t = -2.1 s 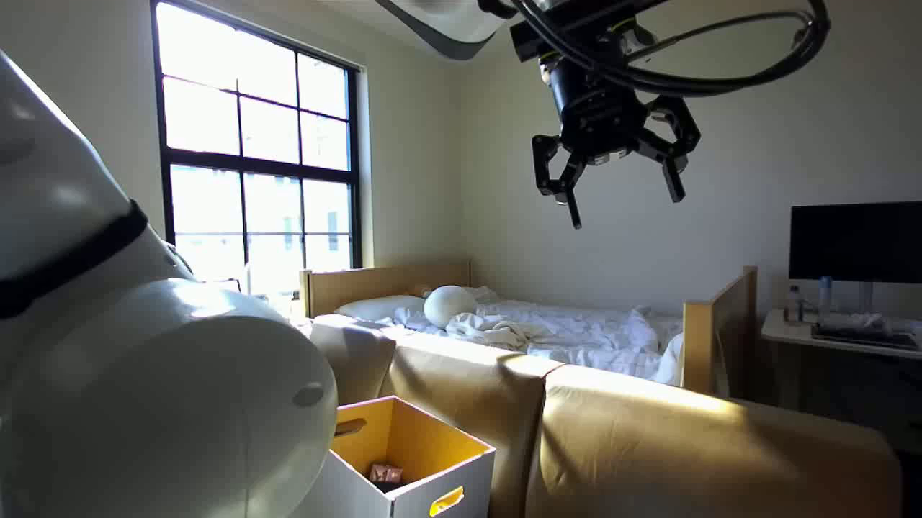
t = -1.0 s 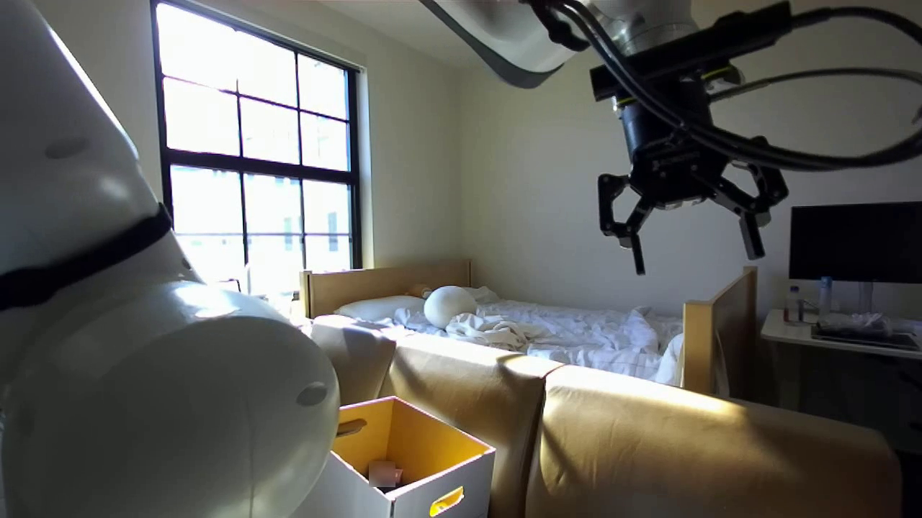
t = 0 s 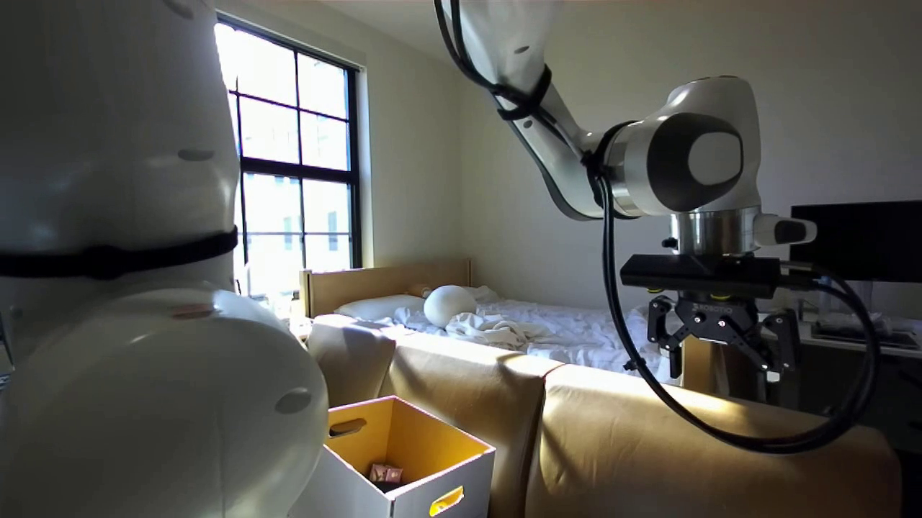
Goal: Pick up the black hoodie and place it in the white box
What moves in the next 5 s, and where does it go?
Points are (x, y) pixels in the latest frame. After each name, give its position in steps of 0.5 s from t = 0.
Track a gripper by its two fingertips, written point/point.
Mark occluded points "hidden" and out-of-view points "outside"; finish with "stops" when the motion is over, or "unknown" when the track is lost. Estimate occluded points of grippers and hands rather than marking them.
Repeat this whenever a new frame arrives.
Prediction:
black hoodie: hidden hidden hidden hidden hidden hidden hidden hidden hidden (596, 474) (607, 434)
gripper: (762, 398)/(681, 378) (771, 421)/(686, 397) outside/(718, 485) outside/(723, 498) outside outside outside outside outside (594, 411)/(586, 409) (601, 312)/(594, 312)

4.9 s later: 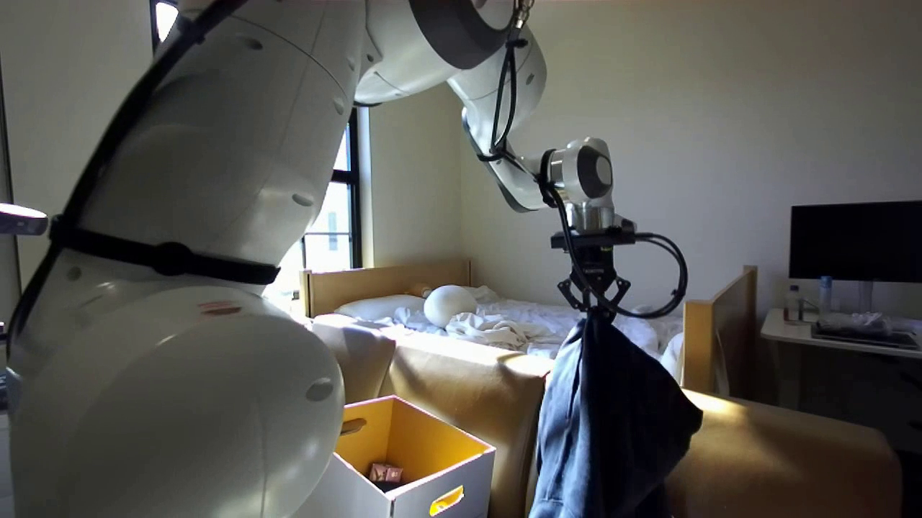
black hoodie: (606, 437) (608, 425) (572, 399) (516, 368) (516, 366) (521, 330) (516, 297) (528, 281) (512, 288) (462, 276) (424, 247)
gripper: (600, 332)/(593, 332) (604, 312)/(596, 313) (560, 253)/(554, 254) (506, 197)/(502, 199) (505, 199)/(501, 201) (510, 155)/(506, 159) (515, 103)/(510, 108) (523, 106)/(519, 110) (507, 120)/(502, 123) (460, 132)/(456, 133) (419, 109)/(415, 111)

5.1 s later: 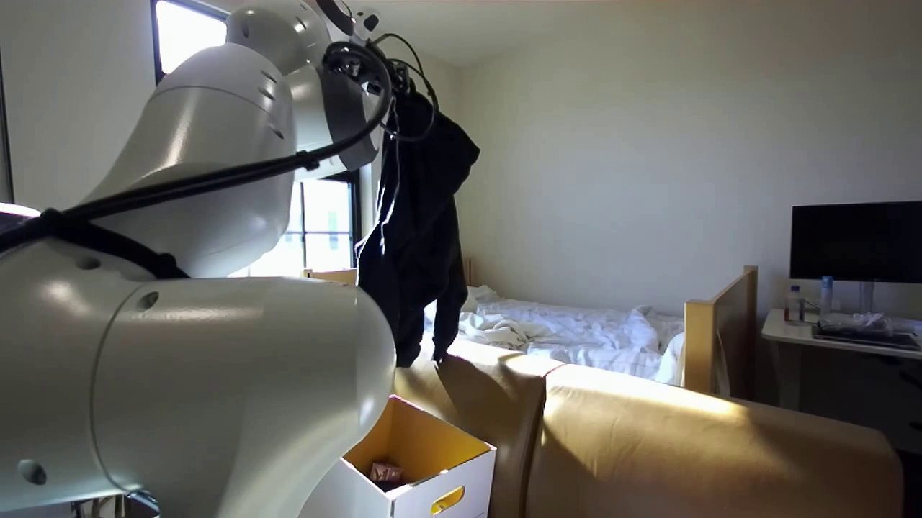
black hoodie: (415, 239) (412, 262) (408, 284) (403, 297) (392, 292) (386, 292) (391, 305) (396, 319) (374, 329) (393, 334) (410, 345)
gripper: (414, 100)/(410, 102) (433, 88)/(431, 90) (417, 155)/(415, 155) (398, 156)/(396, 156) (374, 145)/(373, 145) (363, 129)/(361, 130) (370, 112)/(369, 113) (374, 152)/(374, 153) (362, 179)/(364, 179) (392, 182)/(394, 182) (398, 198)/(401, 197)

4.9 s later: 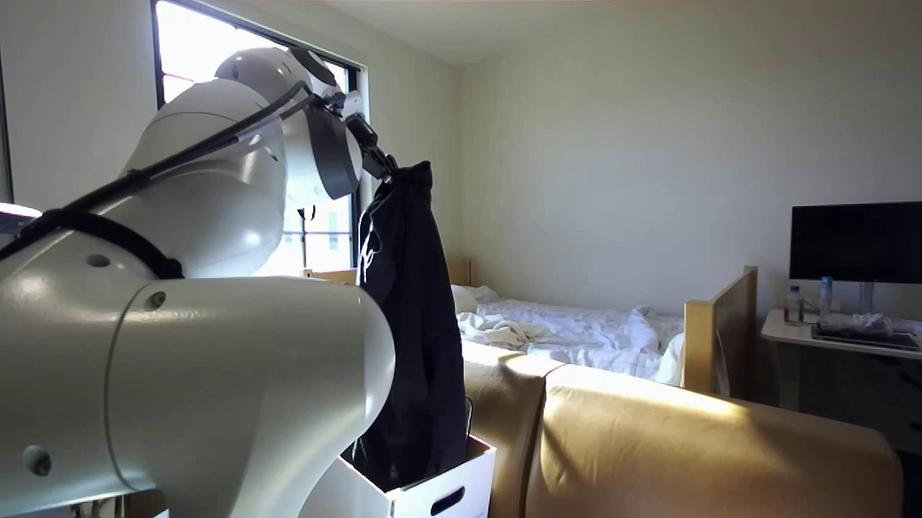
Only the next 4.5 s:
black hoodie: (409, 337) (411, 368) (411, 392) (410, 412) (411, 425) (414, 437) (413, 445) stops
gripper: (401, 190)/(404, 189) (399, 247)/(402, 247) (412, 281)/(415, 280) (393, 324)/(397, 324) (394, 335)/(398, 335) (396, 388)/(400, 388) (424, 433)/(429, 435) (374, 450)/(386, 455) (389, 401)/(419, 402) (398, 311)/(434, 311)

